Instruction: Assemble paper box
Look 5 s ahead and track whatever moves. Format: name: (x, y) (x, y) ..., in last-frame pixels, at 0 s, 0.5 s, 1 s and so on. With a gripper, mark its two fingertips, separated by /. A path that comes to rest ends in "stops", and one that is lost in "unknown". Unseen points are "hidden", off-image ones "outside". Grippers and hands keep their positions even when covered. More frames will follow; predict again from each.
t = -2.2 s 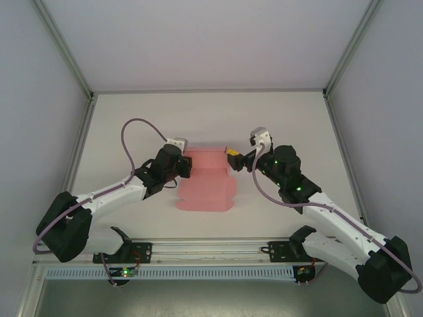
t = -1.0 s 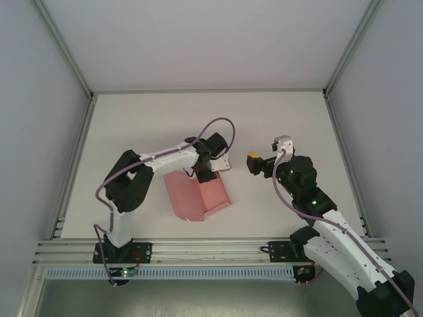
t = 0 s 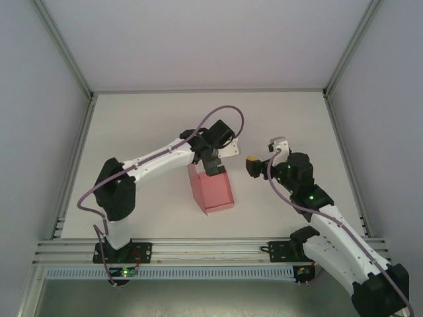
pink paper box: (211, 188) (211, 188) (211, 176) (212, 164) (212, 152) (206, 151) (206, 151) (206, 150) (206, 149) (208, 145) (208, 142)
robot's left gripper: (213, 141)/(220, 165) (148, 137)/(174, 141) (134, 157)/(159, 154) (133, 158)/(157, 154) (135, 156)/(160, 151) (164, 144)/(186, 148) (176, 128)/(193, 136) (182, 135)/(190, 140) (187, 137)/(187, 137) (188, 130)/(188, 130) (188, 128)/(188, 128)
robot's right gripper: (249, 156)/(271, 148) (213, 165)/(224, 147) (207, 178)/(209, 163) (212, 159)/(213, 158) (226, 164)/(230, 164) (219, 152)/(240, 149) (224, 133)/(241, 124) (222, 137)/(232, 129) (227, 136)/(228, 135) (228, 132)/(228, 132) (226, 129)/(226, 129)

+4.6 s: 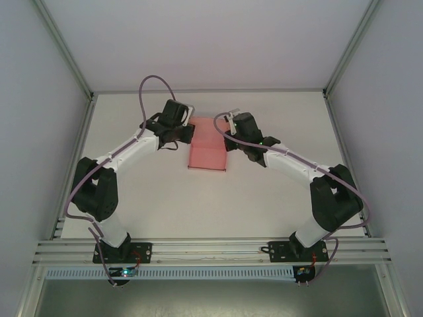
pink paper box: (208, 144) (208, 141) (206, 144) (203, 150) (200, 156) (200, 160) (199, 165) (197, 169) (197, 172) stops
robot's left gripper: (189, 129)/(189, 129) (188, 129)/(188, 128) (187, 136)/(187, 136) (186, 138)/(187, 138) (184, 150)/(184, 150) (175, 158)/(190, 158) (161, 157)/(184, 152) (156, 156)/(177, 146) (166, 163)/(182, 151) (170, 170)/(182, 161) (175, 167)/(182, 161)
robot's right gripper: (229, 131)/(229, 131) (226, 129)/(226, 129) (221, 132)/(221, 132) (219, 138)/(220, 138) (218, 148)/(218, 148) (221, 152)/(221, 152) (220, 153)/(221, 153) (215, 158)/(216, 158) (216, 160)/(216, 160) (213, 168)/(214, 168) (210, 173)/(219, 170)

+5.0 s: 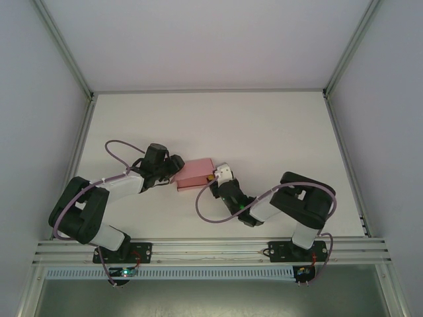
pink paper box: (195, 174) (196, 173) (196, 175) (197, 177) (198, 178) (198, 179) (197, 181) (196, 181) (197, 179) (200, 176) (208, 171)
robot's left gripper: (175, 167)/(182, 161) (177, 165)/(183, 160) (179, 165)/(185, 161) (180, 166)/(187, 162) (179, 166)/(184, 164) (180, 165)/(183, 164) (180, 168)/(182, 167) (177, 168)/(178, 167) (180, 167)/(180, 166) (179, 163)/(188, 157) (184, 143)/(203, 157)
robot's right gripper: (210, 174)/(220, 170) (209, 188)/(226, 178) (214, 179)/(235, 166) (209, 168)/(226, 164) (210, 170)/(218, 170) (211, 170)/(221, 170) (208, 168)/(223, 169) (206, 175)/(219, 180) (202, 175)/(209, 179) (206, 170)/(211, 173) (223, 162)/(228, 167)

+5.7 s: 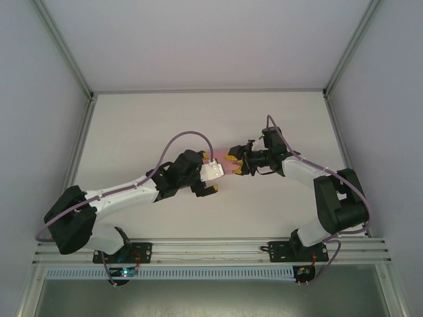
pink paper box: (219, 163) (221, 162) (223, 160) (224, 160) (223, 160) (210, 163) (206, 166) (202, 169) stops
robot's left gripper: (209, 158)/(217, 182) (207, 158)/(213, 171) (209, 157)/(215, 171) (213, 155)/(219, 170) (213, 157)/(217, 167) (201, 160)/(204, 170) (194, 170)/(197, 178) (197, 167)/(200, 176) stops
robot's right gripper: (225, 156)/(228, 164) (229, 155)/(231, 164) (230, 155)/(232, 164) (230, 154)/(231, 163) (228, 148)/(231, 169) (237, 139)/(245, 151) (233, 140)/(246, 132) (224, 159)/(234, 152) (218, 157)/(223, 152) (218, 159)/(221, 156) (220, 157)/(221, 156)

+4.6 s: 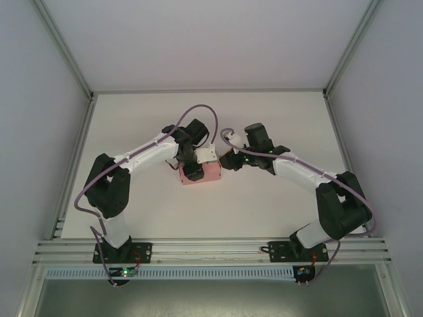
robot's right gripper: (218, 159)/(221, 156) (221, 156)/(221, 156) (220, 155)/(220, 155) (219, 148)/(219, 148) (219, 147)/(219, 147) (219, 152)/(219, 152) (221, 155)/(221, 155) (223, 152)/(223, 152) (223, 152)/(223, 152) (224, 156)/(224, 156) (221, 156)/(221, 156)

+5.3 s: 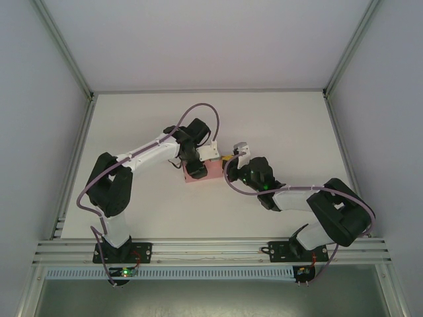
robot's left gripper: (200, 161)/(204, 172) (199, 155)/(206, 172) (183, 147)/(196, 160) (167, 155)/(182, 163) (174, 158)/(183, 162) (180, 159)/(180, 159) (179, 159)/(180, 159) (179, 158)/(179, 158) (180, 160)/(180, 160) (184, 160)/(184, 160) (185, 161)/(185, 161)
robot's right gripper: (222, 158)/(222, 158) (220, 157)/(220, 157) (220, 157)/(220, 157) (219, 156)/(219, 156) (219, 156)/(219, 156) (218, 157)/(218, 157) (217, 158)/(217, 158) (216, 159)/(216, 159) (216, 158)/(217, 158) (219, 161)/(220, 160) (210, 164)/(231, 156)

